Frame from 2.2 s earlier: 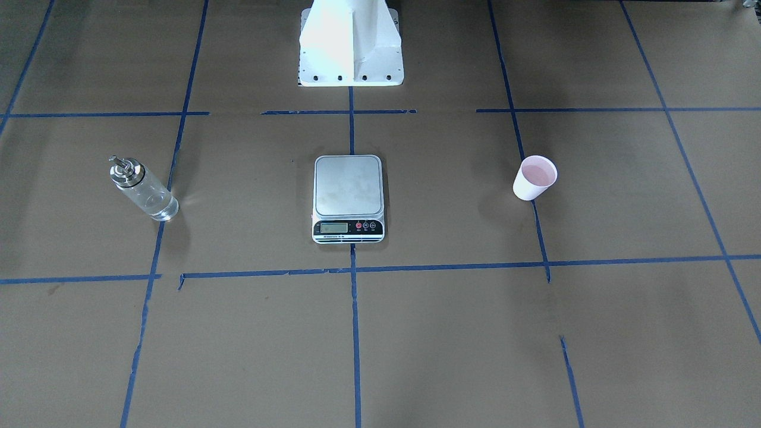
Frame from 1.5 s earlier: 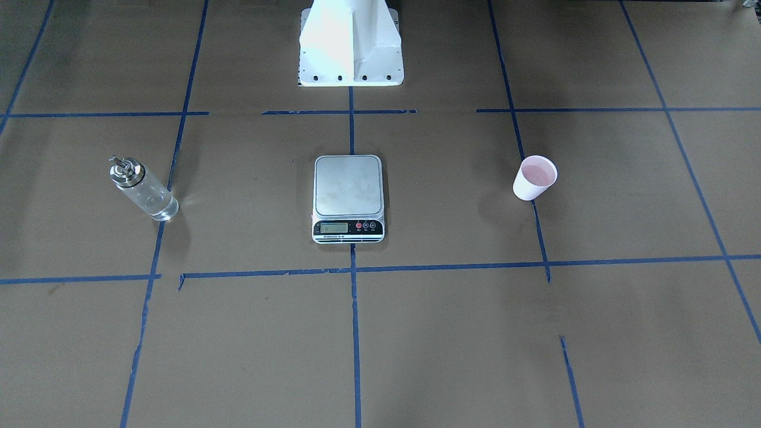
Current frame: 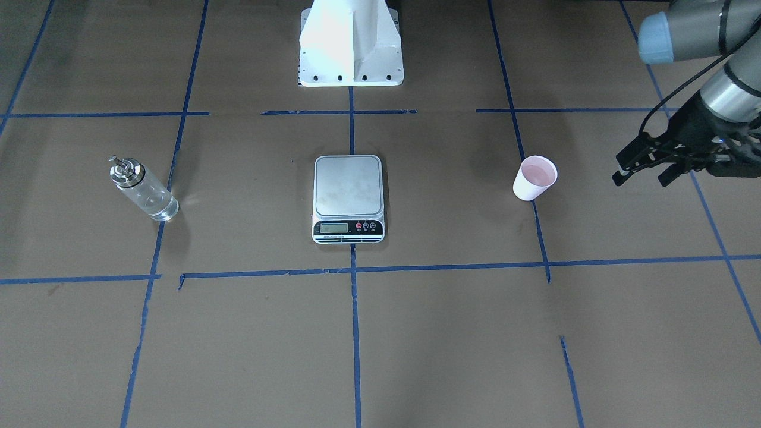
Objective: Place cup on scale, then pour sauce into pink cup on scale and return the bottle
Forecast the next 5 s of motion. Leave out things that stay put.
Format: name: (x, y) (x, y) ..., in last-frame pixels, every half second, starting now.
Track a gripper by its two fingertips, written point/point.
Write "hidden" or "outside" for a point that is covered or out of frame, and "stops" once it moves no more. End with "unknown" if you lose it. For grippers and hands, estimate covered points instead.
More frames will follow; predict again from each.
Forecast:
pink cup: (535, 178) (535, 178) (535, 178) (535, 178) (534, 173) (531, 160) (497, 151) (421, 151) (357, 158) (351, 165) (346, 171)
robot's left gripper: (659, 183)/(616, 182) (594, 178)/(558, 184) (572, 168)/(537, 175) (568, 163)/(534, 170) (563, 166)/(538, 171) (548, 167)/(547, 167) (527, 139)/(526, 139) (431, 142)/(429, 143) (369, 148)/(368, 149) (361, 158)/(360, 159) (360, 160)/(359, 161)

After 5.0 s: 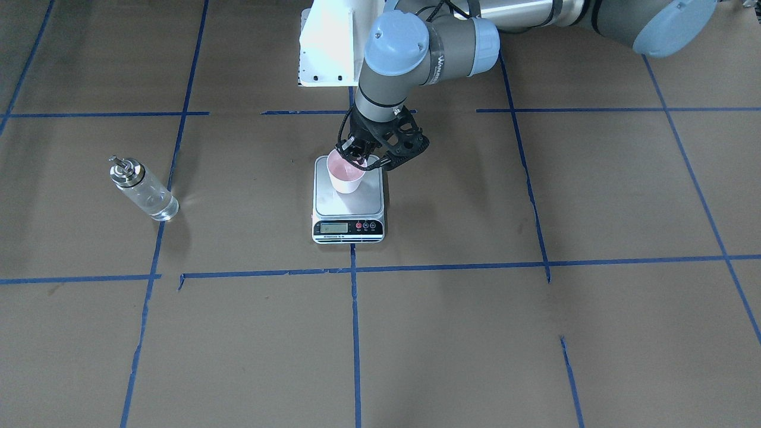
robot's left gripper: (360, 160)/(359, 161) (365, 159)/(357, 163) (381, 131)/(342, 144) (424, 113)/(382, 122) (481, 122)/(436, 129) (513, 123)/(466, 127) (573, 129)/(522, 126) (656, 141)/(601, 131) (682, 147)/(625, 137) stops
robot's right gripper: outside outside outside outside (65, 82)/(17, 82) (154, 99)/(109, 96) (170, 138)/(126, 135) (167, 165)/(121, 164) (169, 179)/(122, 177) (166, 184)/(119, 182) (173, 189)/(127, 187)

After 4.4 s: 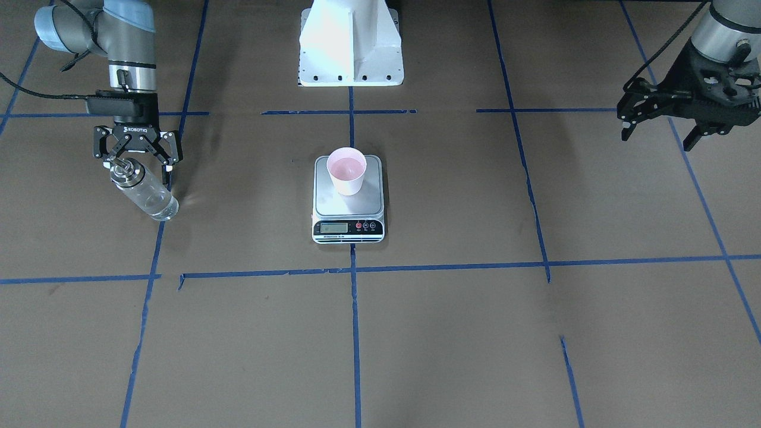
clear glass bottle with metal spout: (145, 190) (145, 190) (144, 191) (143, 191) (141, 192) (151, 186) (164, 179) (181, 173) (208, 173) (234, 173) (249, 176)
robot's left gripper: (682, 147)/(625, 138) (682, 148)/(625, 138) (681, 148)/(624, 138) (681, 148)/(624, 138) (682, 147)/(624, 138) (681, 147)/(623, 138) (693, 146)/(635, 137) (754, 145)/(692, 134) outside outside outside
robot's right gripper: (165, 183)/(119, 181) (173, 188)/(127, 186) (173, 190)/(127, 188) (166, 196)/(120, 193) (164, 201)/(126, 198) (170, 201)/(134, 201) (188, 182)/(150, 185) (195, 189)/(155, 191) (214, 191)/(177, 189) (249, 184)/(221, 177) (251, 190)/(232, 180)

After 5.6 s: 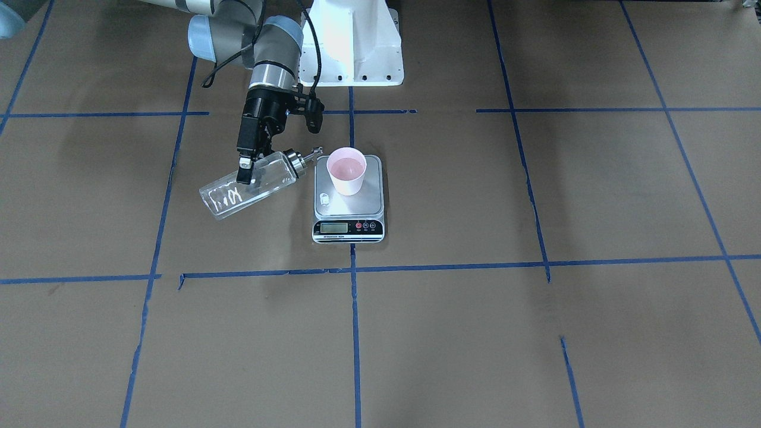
clear glass bottle with metal spout: (254, 184) (258, 181) (261, 179) (261, 177) (262, 175) (263, 177) (265, 179) (266, 176) (269, 170) (251, 167) (234, 172)
robot's right gripper: (252, 196)/(243, 185) (252, 195)/(250, 183) (254, 191)/(258, 178) (252, 188)/(260, 174) (251, 187)/(260, 173) (253, 190)/(258, 175) (258, 194)/(255, 179) (266, 192)/(256, 177) (276, 186)/(251, 175) (257, 178)/(223, 175) (255, 184)/(220, 187)

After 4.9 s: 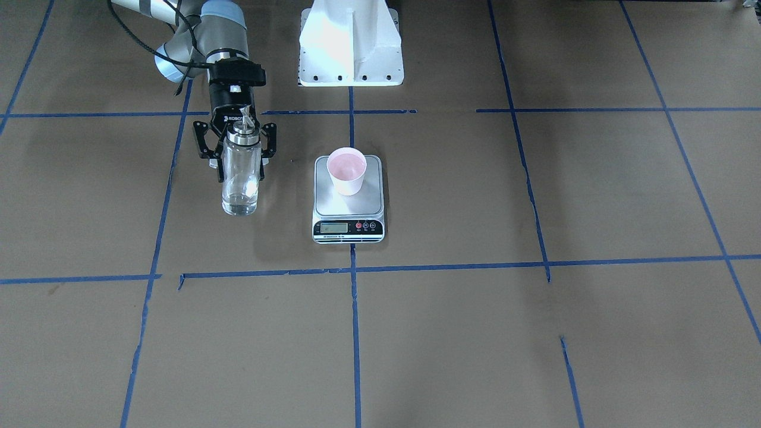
clear glass bottle with metal spout: (241, 168) (202, 182) (167, 189) (141, 195) stops
robot's right gripper: (259, 180)/(223, 181) (223, 194)/(188, 199) (183, 201)/(148, 204) (160, 204)/(128, 206) (153, 207)/(121, 207) (157, 205)/(125, 205) (160, 205)/(128, 205) (160, 205)/(128, 205) (160, 205)/(127, 205) (162, 204)/(125, 203) (168, 199)/(122, 197)

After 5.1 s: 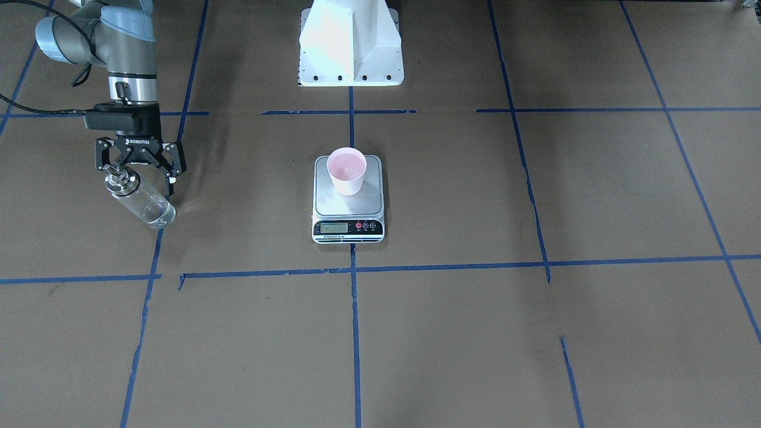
robot's right gripper: (169, 195)/(122, 193) (173, 169)/(126, 164) (174, 117)/(125, 112) (133, 99)/(76, 100) (25, 113)/outside outside outside outside outside outside outside

